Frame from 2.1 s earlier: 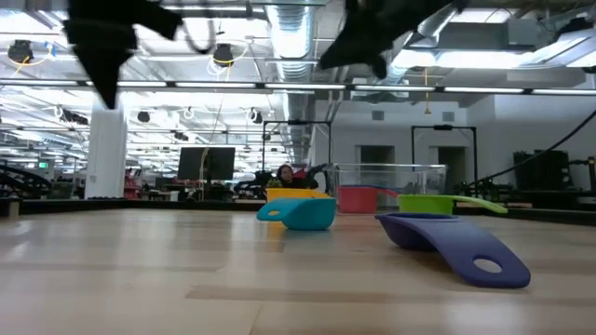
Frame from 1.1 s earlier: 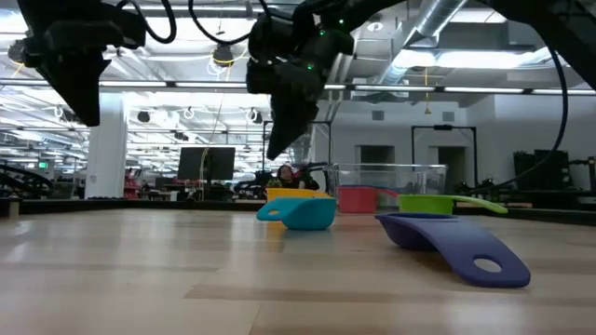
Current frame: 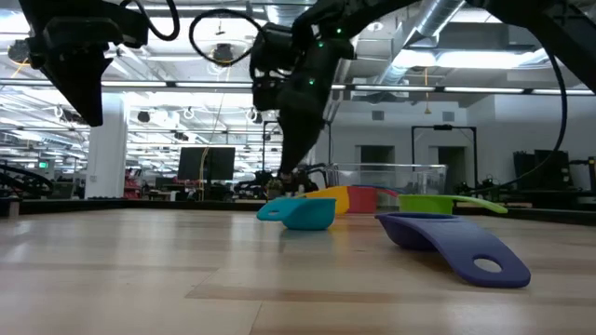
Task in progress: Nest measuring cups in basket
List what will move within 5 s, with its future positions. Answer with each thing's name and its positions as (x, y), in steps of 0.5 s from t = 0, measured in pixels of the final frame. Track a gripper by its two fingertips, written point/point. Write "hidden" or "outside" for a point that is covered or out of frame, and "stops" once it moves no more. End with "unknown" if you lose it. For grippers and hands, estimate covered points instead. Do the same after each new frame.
yellow measuring cup: (324, 201) (330, 204) (330, 204) (330, 204) (330, 204) (330, 204) (330, 204) (338, 205) stops
robot's left gripper: (98, 126)/(98, 126) (101, 126)/(101, 126) (107, 124)/(107, 124) (121, 120)/(121, 120) (188, 125)/(188, 125) (271, 182)/(271, 182) (289, 204)/(289, 204) (322, 172)/(322, 172) (303, 188)/(303, 188) (318, 192)/(318, 192) (334, 205)/(334, 205)
robot's right gripper: (284, 170)/(286, 172) (306, 173)/(313, 173) (294, 172)/(297, 173) (284, 176)/(284, 176) (345, 18)/(345, 19) outside outside outside outside outside outside

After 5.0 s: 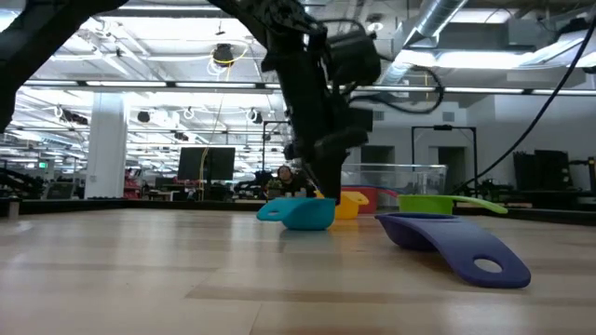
robot's left gripper: (334, 205)/(334, 205) (352, 204)/(352, 204) (367, 191)/(367, 191) (232, 147)/(232, 147) (137, 166)/(137, 166) (190, 119)/(190, 119) (199, 119)/(199, 119) (201, 138)/(201, 138) stops
robot's right gripper: outside outside outside outside (417, 45)/(418, 45) (308, 99)/(309, 99) (310, 111)/(311, 112) (310, 101)/(312, 104) (306, 96)/(314, 108) (322, 102)/(330, 114) (289, 105)/(300, 115)

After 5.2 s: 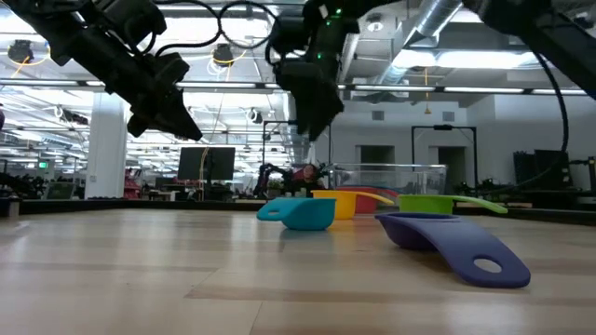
yellow measuring cup: (341, 204) (341, 204) (341, 204) (341, 204) (341, 204) (341, 204) (341, 204) (341, 203) (343, 202) (338, 183) (339, 129)
robot's right gripper: (300, 134)/(312, 142) (310, 167)/(324, 167) (340, 164)/(347, 161) (320, 163)/(330, 166) (331, 186)/(337, 184) (339, 194)/(341, 190) (330, 201)/(333, 197) (333, 206)/(338, 202) (331, 210)/(336, 208) (332, 206)/(332, 206) (354, 123)/(353, 122)

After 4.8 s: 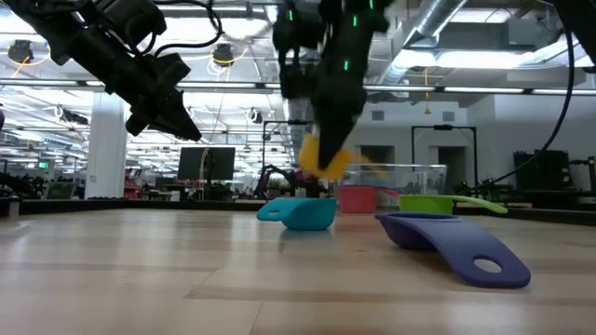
yellow measuring cup: (330, 157) (353, 87) (369, 87) (375, 127) (376, 158) (370, 175) (363, 192) stops
robot's left gripper: (199, 140)/(199, 140) (199, 140)/(199, 140) (197, 139)/(197, 139) (197, 139)/(197, 139) (194, 142)/(194, 142) (194, 142)/(194, 142) (194, 142)/(194, 142) (192, 144)/(192, 144) (187, 152)/(187, 152) (176, 150)/(176, 150) (183, 142)/(183, 142)
robot's right gripper: (325, 164)/(325, 165) (365, 100)/(364, 100) (367, 97)/(367, 97) (371, 137)/(370, 137) (385, 168)/(384, 168) (370, 167)/(367, 166) (369, 167)/(365, 166) (376, 162)/(375, 161) (349, 48)/(349, 49) (384, 5)/(385, 6) (420, 127)/(420, 127)

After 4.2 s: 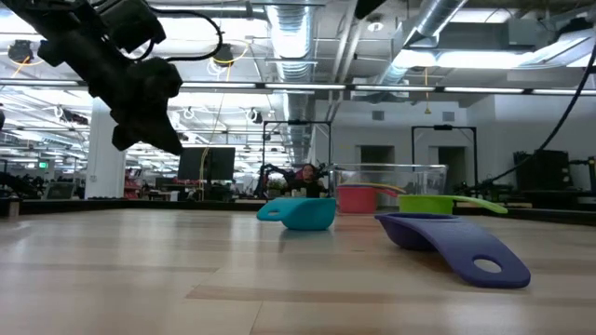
green measuring cup: (436, 208) (436, 208) (436, 208) (436, 208) (436, 208) (445, 208) (392, 100) (384, 66) (379, 150) (360, 161) (358, 163)
robot's left gripper: (181, 154)/(181, 154) (177, 148)/(177, 148) (190, 138)/(190, 138) (193, 136)/(193, 136) stops
robot's right gripper: (358, 16)/(358, 17) (404, 44)/(405, 44) (421, 156)/(423, 156) (425, 184)/(431, 183) (426, 200)/(438, 196) (439, 218)/(442, 216) (376, 86)/(377, 86) (378, 69)/(378, 69) (368, 150)/(368, 150) (348, 160)/(348, 160) (347, 160)/(346, 159)

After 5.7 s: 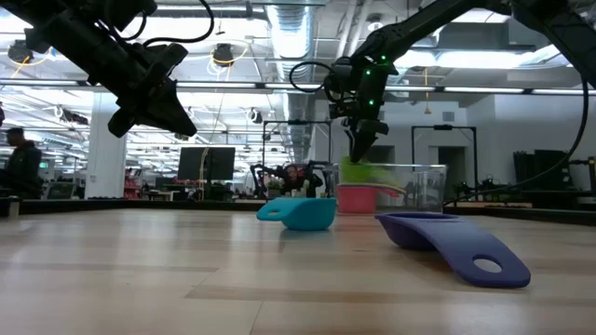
green measuring cup: (360, 172) (362, 191) stops
robot's left gripper: (194, 135)/(194, 135) (194, 135)/(194, 135) (194, 135)/(194, 135) (194, 135)/(194, 135) (76, 145)/(76, 145) (239, 87)/(240, 83) (299, 136)/(304, 127) (304, 170)/(308, 168) (299, 188)/(300, 189) (277, 176)/(276, 176) (242, 210)/(234, 210)
robot's right gripper: (351, 162)/(349, 160) (355, 163)/(354, 160) (333, 87)/(336, 88) (370, 21)/(372, 28) (390, 5)/(394, 13) (413, 18)/(421, 26) (433, 25)/(440, 30) (446, 32)/(453, 34) stops

